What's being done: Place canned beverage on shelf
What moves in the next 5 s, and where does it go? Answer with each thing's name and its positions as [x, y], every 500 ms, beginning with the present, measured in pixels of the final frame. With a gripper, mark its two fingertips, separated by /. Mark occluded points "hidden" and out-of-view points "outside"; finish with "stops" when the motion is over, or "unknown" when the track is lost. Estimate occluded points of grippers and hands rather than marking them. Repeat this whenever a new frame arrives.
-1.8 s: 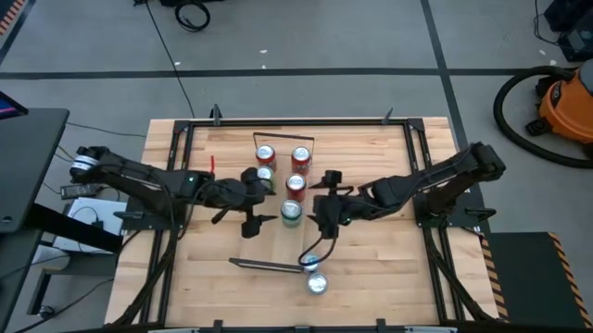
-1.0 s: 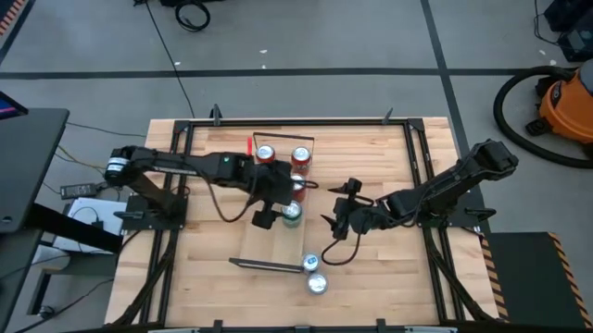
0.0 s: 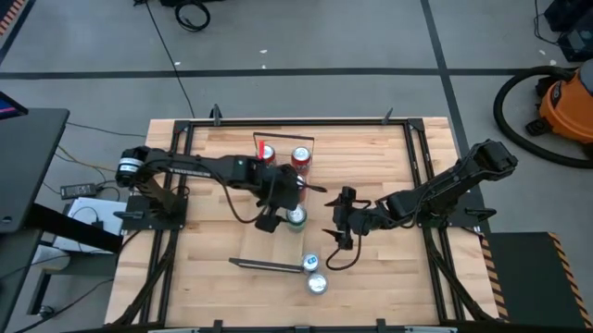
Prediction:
dark green can: [296, 218] [296, 220] [299, 222] [296, 219] [294, 214] [293, 214] [293, 216] [293, 216] [288, 214] [280, 210] hidden
robot's left gripper: [296, 201]/[287, 222] [296, 206]/[289, 226] [299, 208]/[295, 228] [295, 205]/[292, 225] [295, 198]/[291, 222] [301, 203]/[293, 226] [297, 203]/[289, 226] [294, 202]/[293, 222] [289, 200]/[291, 220] [272, 196]/[275, 216] [263, 191]/[267, 211]
robot's right gripper: [323, 229]/[325, 205] [319, 223]/[324, 200] [322, 227]/[325, 203] [308, 225]/[310, 202] [304, 216]/[309, 194] [311, 218]/[315, 195] [316, 224]/[319, 201] [318, 224]/[322, 201] [323, 222]/[327, 200] stops

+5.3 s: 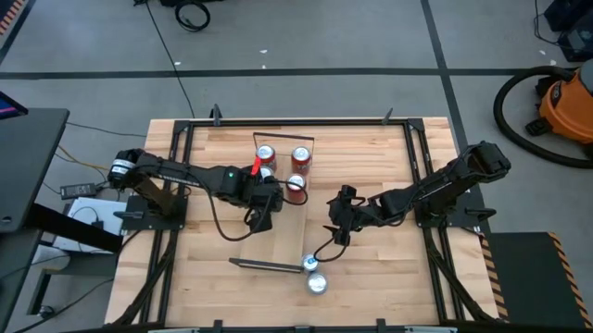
robot's left gripper: [263, 191]/[267, 211] [263, 191]/[268, 211] [263, 187]/[269, 211] [283, 195]/[284, 222] [295, 223]/[292, 251] [302, 234]/[301, 263] [297, 234]/[296, 262] [292, 234]/[292, 263] [292, 234]/[292, 263] [292, 236]/[293, 265] [294, 239]/[295, 268]
robot's right gripper: [323, 226]/[327, 203] [323, 224]/[327, 202] [321, 223]/[325, 200] [321, 224]/[325, 201] [327, 252]/[326, 227] [329, 265]/[326, 238] [313, 272]/[308, 244] [308, 276]/[302, 250] [308, 270]/[303, 244] stops

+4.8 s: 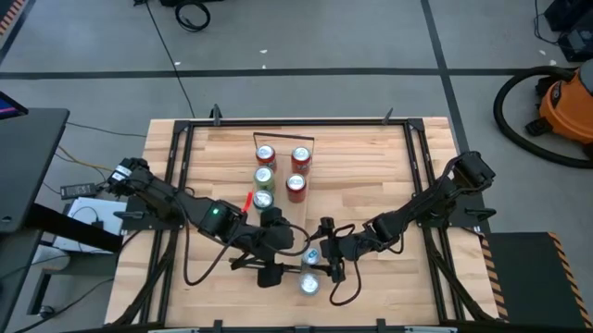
slim can with blue tab: [311, 256] [310, 253] [312, 247] [313, 241] [309, 226] [304, 214] [299, 208] stops
robot's left gripper: [294, 239]/[294, 268] [298, 241]/[299, 270] [303, 236]/[304, 264] [296, 220]/[295, 248] [294, 218]/[291, 246] [294, 219]/[291, 244] [285, 212]/[283, 237] [273, 195]/[276, 220] [275, 195]/[278, 220] [279, 196]/[282, 220] [289, 196]/[290, 221]
robot's right gripper: [309, 267]/[305, 241] [311, 264]/[307, 244] [310, 257]/[309, 240] [315, 250]/[313, 233] [309, 233]/[308, 216] [300, 220]/[299, 202] [296, 217]/[295, 200] [296, 213]/[295, 196] [296, 213]/[294, 194] [293, 210]/[291, 190] [298, 204]/[298, 183]

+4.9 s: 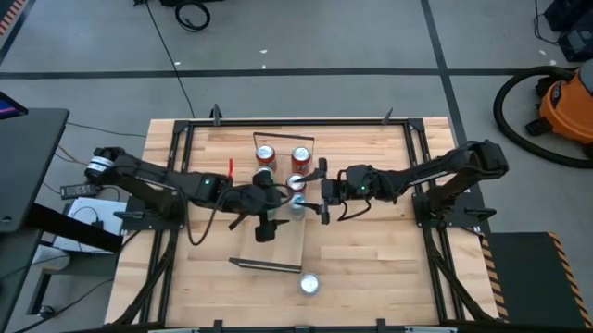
robot's left gripper: [286, 197]/[289, 221] [294, 192]/[293, 216] [305, 190]/[302, 213] [304, 193]/[300, 215] [301, 195]/[300, 212] [294, 194]/[296, 211] [292, 193]/[295, 212] [300, 192]/[301, 216] [297, 218]/[294, 243] [294, 233]/[291, 259] [291, 236]/[288, 262]
robot's right gripper: [294, 203]/[293, 182] [320, 212]/[321, 191] [327, 226]/[329, 206] [328, 225]/[330, 206] [328, 225]/[330, 206] [328, 226]/[330, 206] [328, 227]/[329, 208] [328, 231]/[328, 212] [322, 269]/[320, 248] [311, 291]/[309, 266] [308, 294]/[307, 266]

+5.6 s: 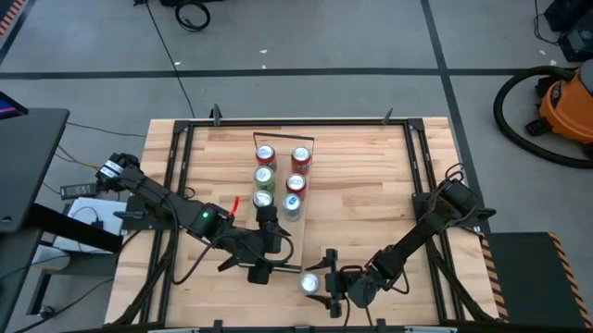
silver can: [309, 283] [319, 273] [325, 262] [322, 248] [320, 240] [320, 240] [320, 240] hidden hidden hidden hidden
robot's left gripper: [290, 236]/[288, 262] [296, 240]/[292, 267] [298, 240]/[293, 266] [300, 235]/[296, 261] [300, 233]/[296, 259] [299, 233]/[296, 259] [294, 231]/[290, 257] [283, 236]/[279, 261] [272, 241]/[267, 265] stops
robot's right gripper: [307, 296]/[306, 270] [315, 288]/[313, 265] [326, 274]/[322, 252] [319, 257]/[315, 235] [323, 247]/[322, 221] [329, 242]/[332, 217] [316, 249]/[322, 224] [316, 246]/[322, 222] [322, 248]/[320, 227] [342, 254]/[325, 240] [339, 256]/[321, 237]

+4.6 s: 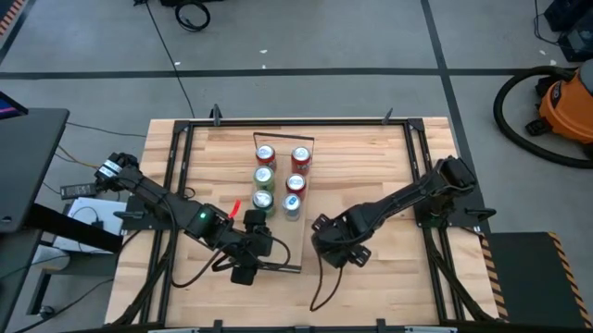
robot's right gripper: [342, 253]/[325, 239] [336, 256]/[317, 237] [329, 249]/[332, 223] [327, 248]/[337, 225] [333, 256]/[339, 234] [339, 257]/[333, 237] [339, 259]/[326, 239] [339, 258]/[328, 233] [352, 252]/[348, 226] [350, 261]/[351, 235] [337, 261]/[342, 237]

